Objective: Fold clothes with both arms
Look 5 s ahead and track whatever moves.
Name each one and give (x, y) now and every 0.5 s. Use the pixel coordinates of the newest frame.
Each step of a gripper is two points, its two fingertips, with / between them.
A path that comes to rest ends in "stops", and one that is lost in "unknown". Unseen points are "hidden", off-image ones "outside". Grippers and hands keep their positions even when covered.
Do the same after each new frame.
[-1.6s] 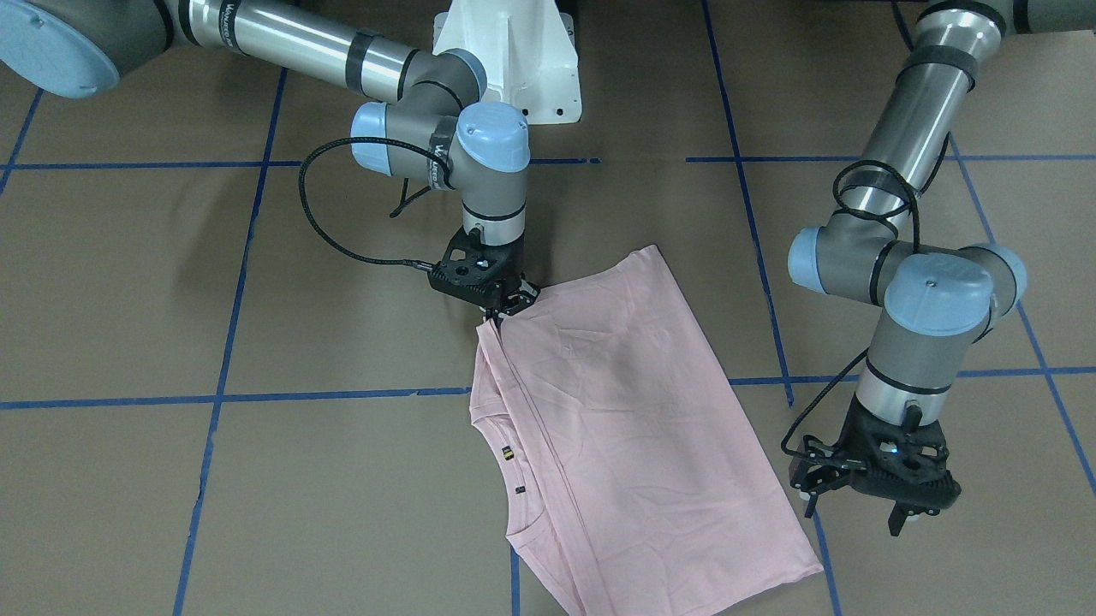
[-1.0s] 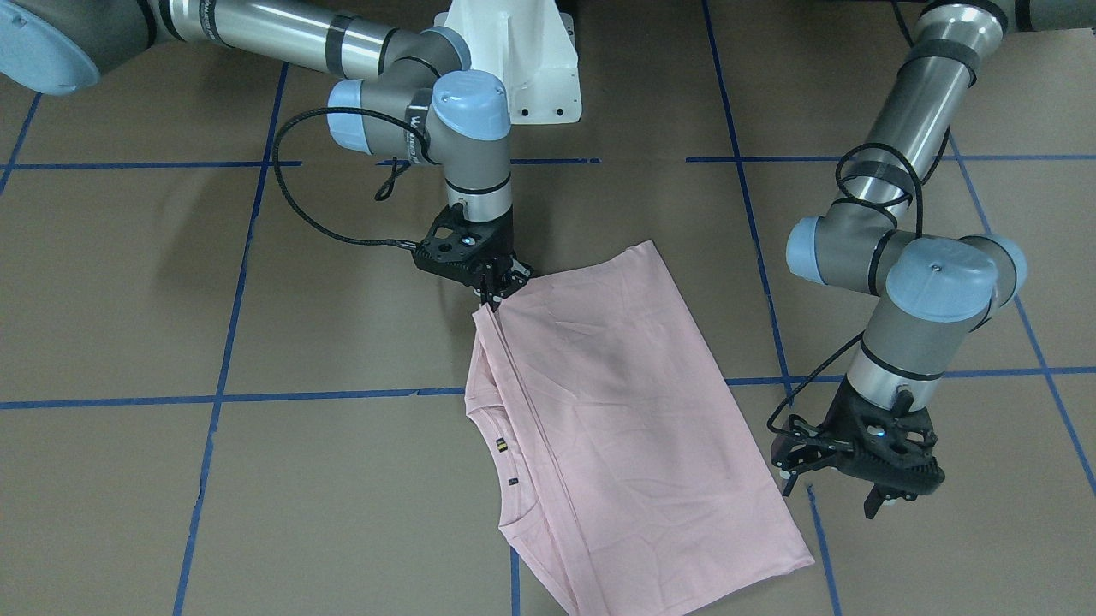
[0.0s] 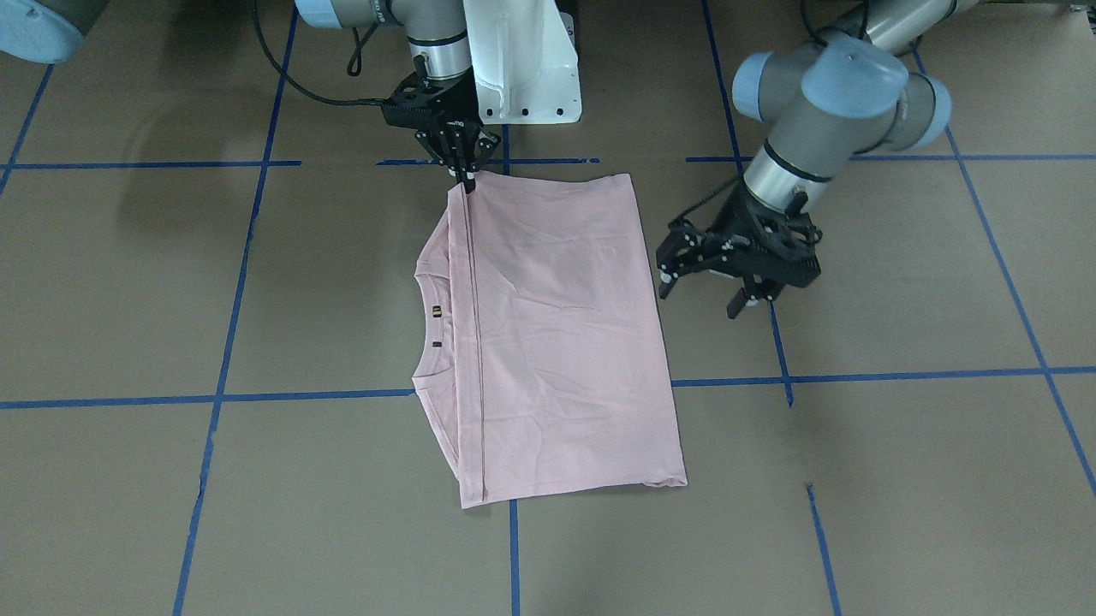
pink t-shirt: (551, 339) (551, 338) (550, 336) (550, 335) (549, 334) (548, 334) (545, 325) (534, 289) (523, 253) (517, 235) (516, 238)
robot's left gripper: (727, 316)/(664, 298) (653, 198)/(602, 193) (641, 186)/(609, 189) (635, 177)/(604, 180) (633, 178)/(604, 180) (630, 180)/(604, 182) (624, 182)/(609, 183) (612, 175)/(611, 175) (600, 121)/(599, 121) (593, 63)/(592, 63) (600, 136)/(599, 136)
robot's right gripper: (470, 192)/(467, 192) (471, 186)/(469, 186) (469, 187)/(467, 186) (469, 187)/(466, 187) (466, 187)/(464, 186) (466, 187)/(463, 186) (464, 187)/(462, 187) (458, 189)/(456, 189) (448, 135)/(445, 135) (430, 86)/(427, 85) (431, 126)/(428, 126)

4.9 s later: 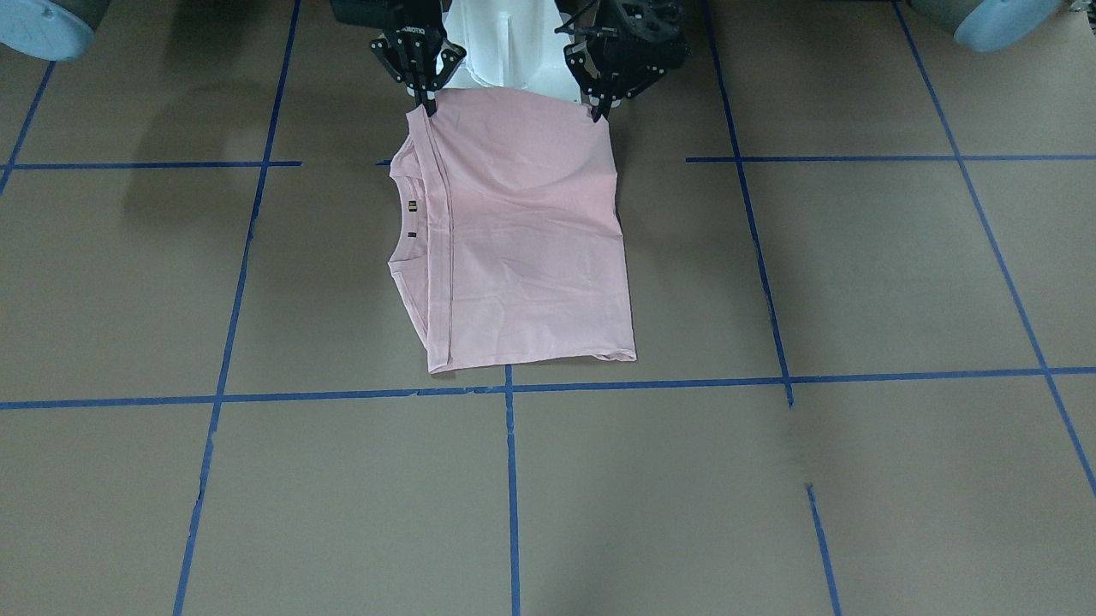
pink t-shirt: (515, 233) (522, 268) (528, 302) (531, 310) (534, 318) stops
robot's left gripper: (599, 122)/(597, 122) (613, 206)/(612, 206) (645, 353)/(642, 353) (735, 432)/(679, 423) (795, 395)/(721, 374) (1063, 353)/(965, 323) outside outside outside stops
robot's right gripper: (430, 117)/(427, 117) (440, 206)/(437, 205) (443, 353)/(434, 351) (429, 433)/(371, 423) (346, 423)/(269, 423) (5, 388)/outside outside outside outside outside outside

